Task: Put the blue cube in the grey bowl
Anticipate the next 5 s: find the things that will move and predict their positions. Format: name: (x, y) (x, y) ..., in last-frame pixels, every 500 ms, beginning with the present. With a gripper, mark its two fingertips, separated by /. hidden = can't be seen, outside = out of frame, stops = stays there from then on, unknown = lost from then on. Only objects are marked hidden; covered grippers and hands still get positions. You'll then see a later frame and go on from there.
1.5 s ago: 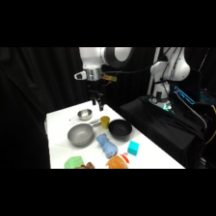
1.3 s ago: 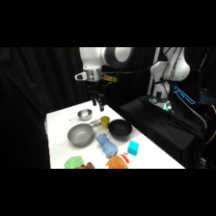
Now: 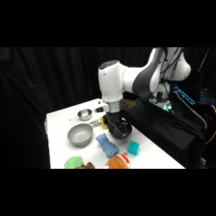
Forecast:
blue cube: (133, 148) (133, 148) (133, 148) (133, 148) (133, 148) (133, 148) (134, 149) (133, 148) (129, 143) (118, 137) (103, 131)
gripper: (110, 130)/(123, 137) (118, 135)/(132, 141) (125, 137)/(140, 144) (127, 140)/(142, 146) (129, 142)/(143, 149) (129, 144)/(143, 150) (130, 147)/(139, 151) (129, 146)/(137, 150) (127, 141)/(136, 146) (115, 135)/(124, 140) (100, 128)/(107, 133)

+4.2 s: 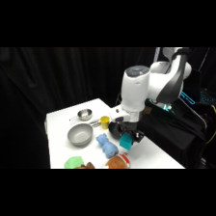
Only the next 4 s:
blue cube: (127, 141) (112, 135) (97, 128) (85, 124) (80, 124) (79, 126) (80, 128) (81, 130) (81, 131)
gripper: (123, 138)/(133, 143) (109, 132)/(117, 137) (95, 125)/(101, 131) (85, 120)/(89, 126) (81, 121)/(84, 126) (81, 124)/(83, 129) (81, 124)/(83, 131) (78, 122)/(80, 130) (74, 112)/(77, 120)

